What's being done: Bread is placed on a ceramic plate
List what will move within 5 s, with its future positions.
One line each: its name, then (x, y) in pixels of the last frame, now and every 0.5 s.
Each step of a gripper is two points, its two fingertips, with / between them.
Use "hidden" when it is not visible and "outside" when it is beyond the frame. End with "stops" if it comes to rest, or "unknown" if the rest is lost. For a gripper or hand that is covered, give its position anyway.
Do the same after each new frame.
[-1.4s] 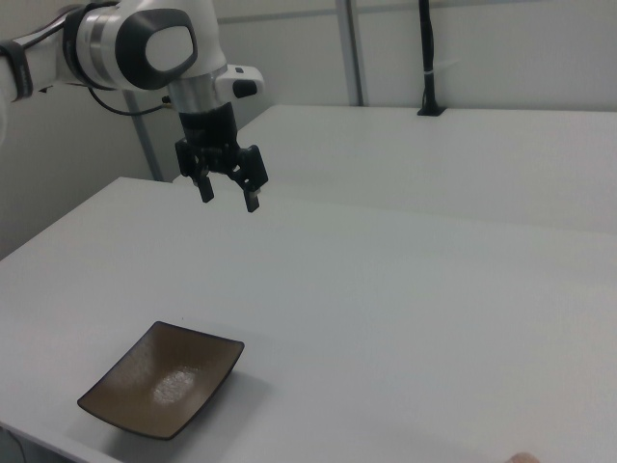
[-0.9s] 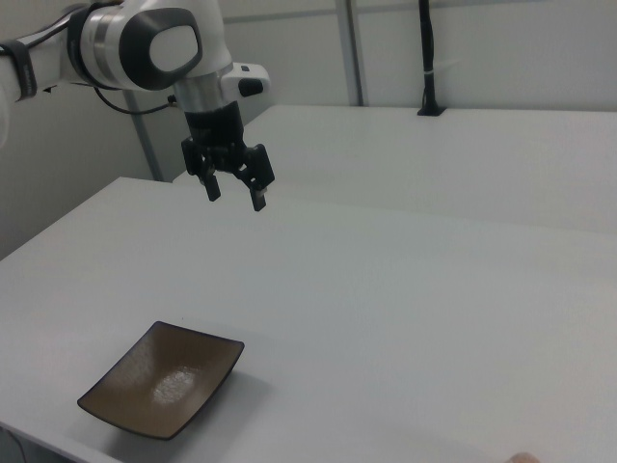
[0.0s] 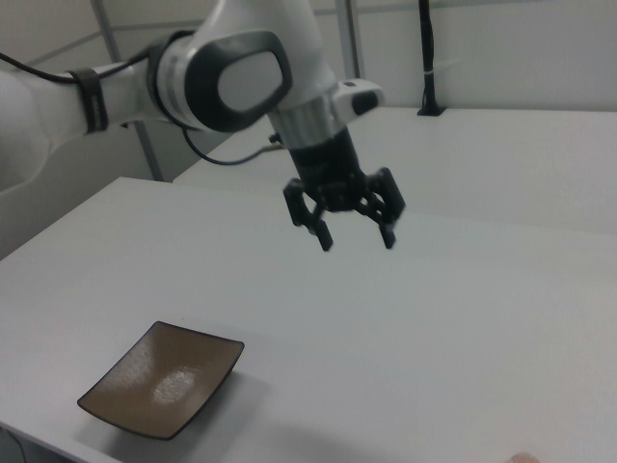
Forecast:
oval bread roll: (523, 461) (523, 461) (523, 461) (522, 461) (521, 461) (508, 451) (417, 387) (326, 323) (263, 316) (217, 343) (172, 370)
gripper: (389, 244)/(332, 247) (500, 351)/(430, 350) (534, 439)/(462, 434) outside outside outside (438, 361)/(411, 357) (340, 308)/(317, 304) (254, 299)/(231, 295) (190, 336)/(166, 333) (177, 363)/(147, 360)

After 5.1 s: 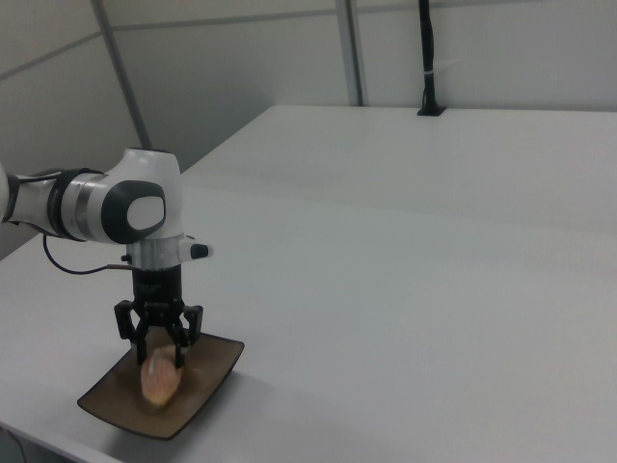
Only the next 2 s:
gripper: (180, 366)/(145, 363) (195, 340)/(147, 337) (241, 245)/(199, 236) (264, 217)/(224, 211) (257, 227)/(217, 222)

